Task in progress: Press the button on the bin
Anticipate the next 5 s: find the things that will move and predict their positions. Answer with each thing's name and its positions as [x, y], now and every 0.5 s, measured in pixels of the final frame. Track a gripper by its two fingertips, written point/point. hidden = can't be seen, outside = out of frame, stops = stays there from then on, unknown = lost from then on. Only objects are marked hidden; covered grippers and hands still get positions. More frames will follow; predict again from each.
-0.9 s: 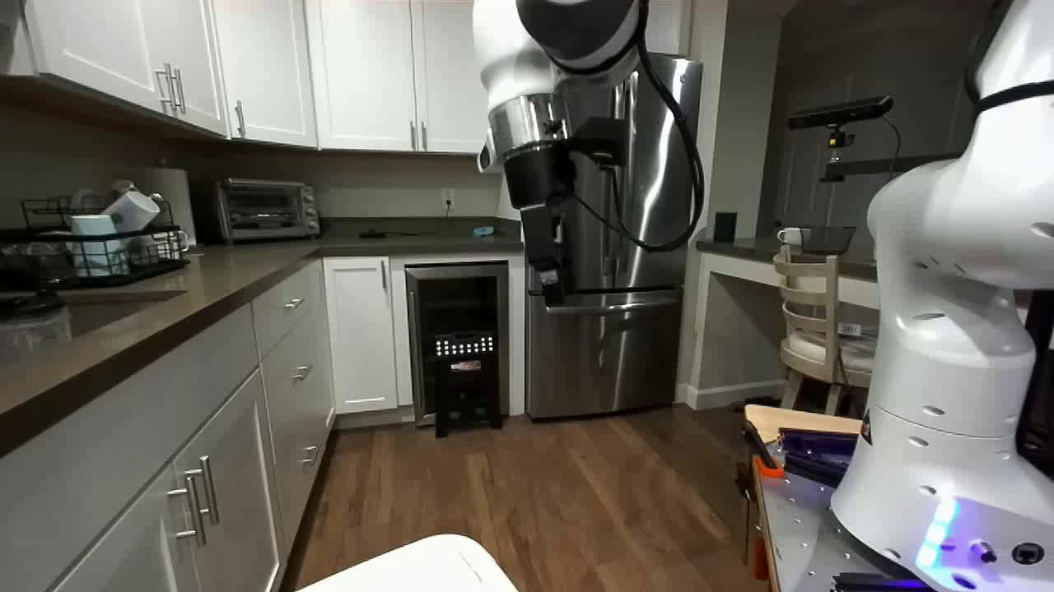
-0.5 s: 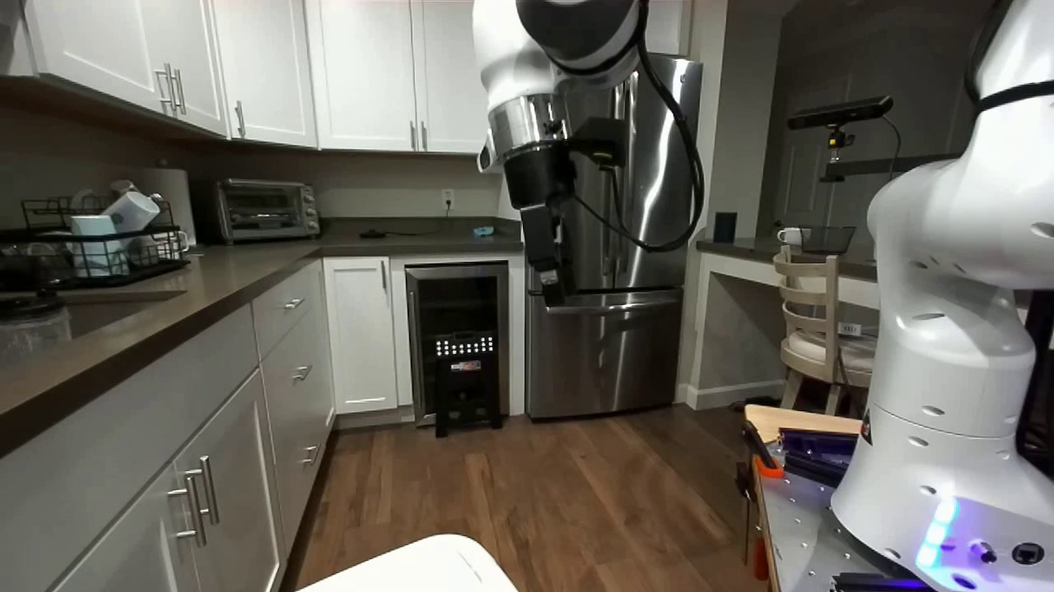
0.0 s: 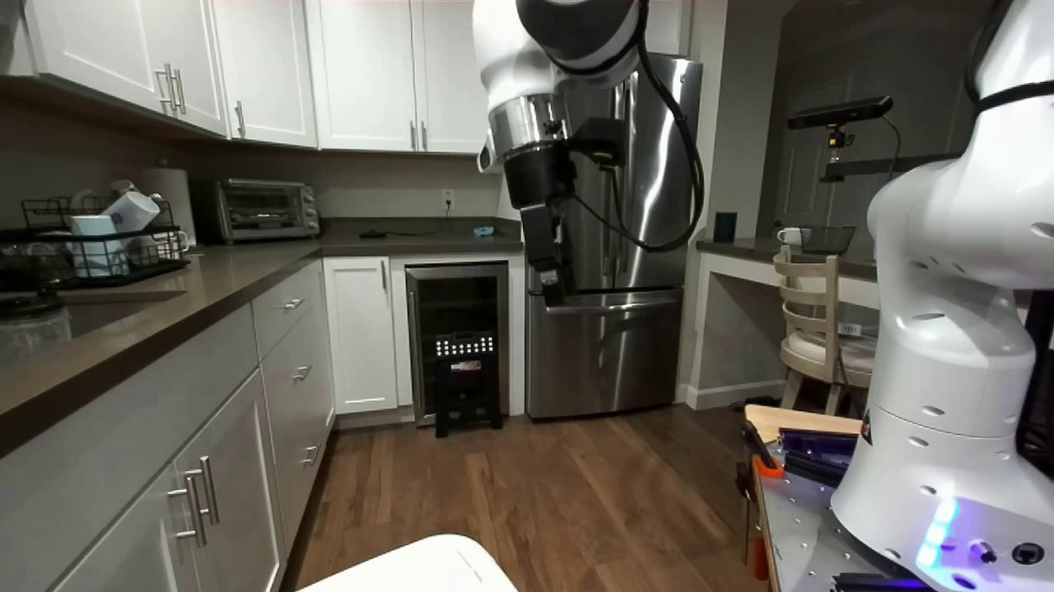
black robot gripper: [555, 304]/[565, 291] [554, 305]/[565, 292] [545, 317]/[560, 303] [503, 369]/[521, 350] [457, 446]/[476, 417] [446, 504]/[463, 470] [453, 515]/[464, 492] [471, 539]/[478, 522] [479, 555]/[483, 542] [501, 563]/[499, 553] [511, 575]/[509, 566]

